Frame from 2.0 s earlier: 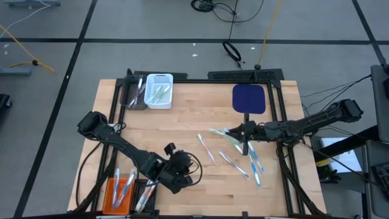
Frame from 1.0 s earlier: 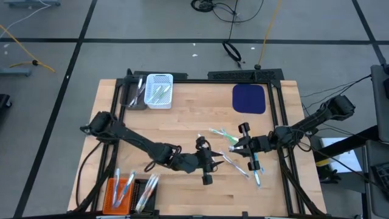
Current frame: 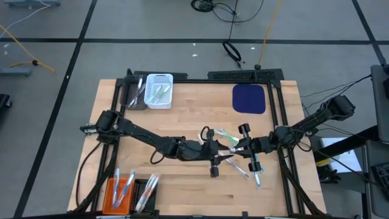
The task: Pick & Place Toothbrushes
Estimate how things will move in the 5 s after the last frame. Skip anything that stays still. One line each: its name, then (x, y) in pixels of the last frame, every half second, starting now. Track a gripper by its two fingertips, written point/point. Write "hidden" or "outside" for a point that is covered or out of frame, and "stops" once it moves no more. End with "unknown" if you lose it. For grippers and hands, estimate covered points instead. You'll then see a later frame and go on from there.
purple wrapped toothbrush: (229, 151) (229, 151) (211, 144) (193, 136) (176, 124) (160, 110) (144, 95) (137, 89) stops
robot's left gripper: (233, 149)/(234, 155) (233, 152)/(233, 152) (229, 150)/(229, 151) (204, 139)/(204, 139) (169, 112)/(169, 112) (155, 97)/(155, 97) (142, 95)/(142, 95) (129, 94)/(129, 94) (128, 89)/(128, 89) stops
robot's right gripper: (230, 151)/(230, 150) (230, 151)/(230, 149) (229, 153)/(228, 146) (229, 149)/(228, 140) stops

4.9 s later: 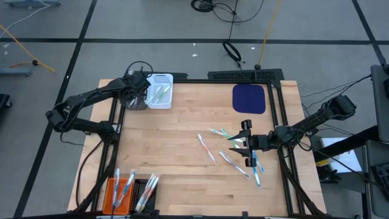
green wrapped toothbrush: (227, 135) (227, 135) (227, 135) (227, 135) (227, 135) (227, 135) (228, 136) (224, 132) (219, 130) stops
robot's left gripper: (127, 90)/(129, 91) (126, 91)/(132, 92) (133, 95)/(139, 97) (154, 104)/(158, 107) (166, 114)/(170, 118) (172, 119)/(176, 123) (172, 119)/(176, 124) (172, 119)/(176, 123) (181, 119)/(184, 123) (202, 125)/(204, 131) (208, 124)/(210, 130)
robot's right gripper: (229, 148)/(228, 140) (229, 148)/(228, 140) (227, 149)/(226, 141) (229, 140)/(230, 133) (233, 134)/(235, 129) (232, 139)/(233, 133) (231, 140)/(232, 136) (228, 136)/(228, 135) (217, 129)/(217, 128) (216, 133)/(216, 132) (216, 133)/(216, 131)

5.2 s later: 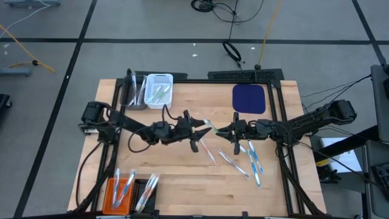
green wrapped toothbrush: (216, 131) (216, 131) (216, 130) (205, 123) (179, 107) (162, 93) stops
robot's left gripper: (209, 122)/(211, 128) (214, 125)/(215, 127) (214, 126)/(214, 126) (208, 122)/(208, 122) (188, 103)/(188, 103) (176, 91)/(176, 91) (159, 84)/(160, 84) (155, 86)/(156, 86) (152, 88)/(155, 89) (150, 88)/(158, 91) (161, 99)/(167, 103)

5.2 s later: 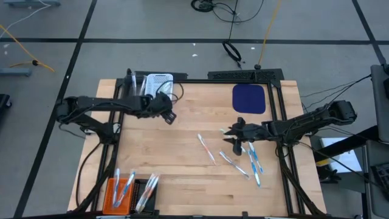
green wrapped toothbrush: (233, 141) (233, 141) (233, 141) (232, 142) (232, 144) (229, 142) (219, 135) (221, 137) stops
robot's left gripper: (164, 105)/(170, 109) (171, 114)/(176, 119) (173, 117)/(179, 123) (174, 117)/(179, 123) (174, 117)/(180, 123) (175, 117)/(180, 123) (182, 119)/(187, 126) (197, 125)/(200, 133) (213, 132)/(215, 141) (223, 133)/(225, 142) (224, 138)/(224, 139)
robot's right gripper: (224, 139)/(224, 135) (231, 138)/(232, 134) (232, 139)/(234, 135) (231, 141)/(232, 138) (230, 144)/(230, 143) (226, 140)/(226, 140) (216, 132)/(216, 132) (217, 133)/(217, 133) stops

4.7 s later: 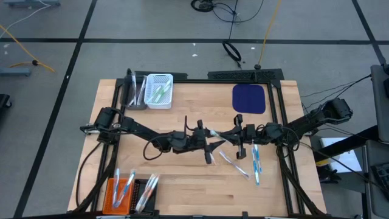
green wrapped toothbrush: (222, 137) (222, 138) (218, 137) (206, 129) (189, 112) (172, 95) (160, 86) (158, 87) stops
robot's left gripper: (223, 134)/(225, 141) (224, 138)/(224, 139) (224, 140)/(224, 140) (206, 130)/(206, 130) (176, 104)/(176, 104) (162, 88)/(162, 88) (157, 86)/(158, 87) (155, 88)/(155, 88) (153, 89)/(155, 90) (152, 89)/(155, 90) (152, 90)/(157, 92)

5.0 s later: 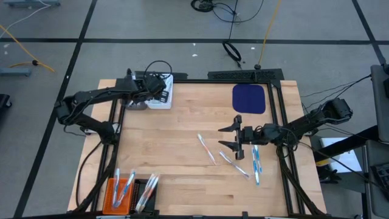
robot's left gripper: (152, 90)/(157, 92) (161, 100)/(166, 103) (166, 107)/(171, 111) stops
robot's right gripper: (219, 141)/(218, 131) (219, 147)/(219, 140) (240, 180)/(240, 175) (255, 190)/(256, 187) (259, 185)/(260, 183) (253, 181)/(254, 179) (243, 170)/(243, 170) (254, 157)/(254, 157) (251, 158)/(251, 158) (250, 159)/(251, 157) (250, 154)/(252, 152)

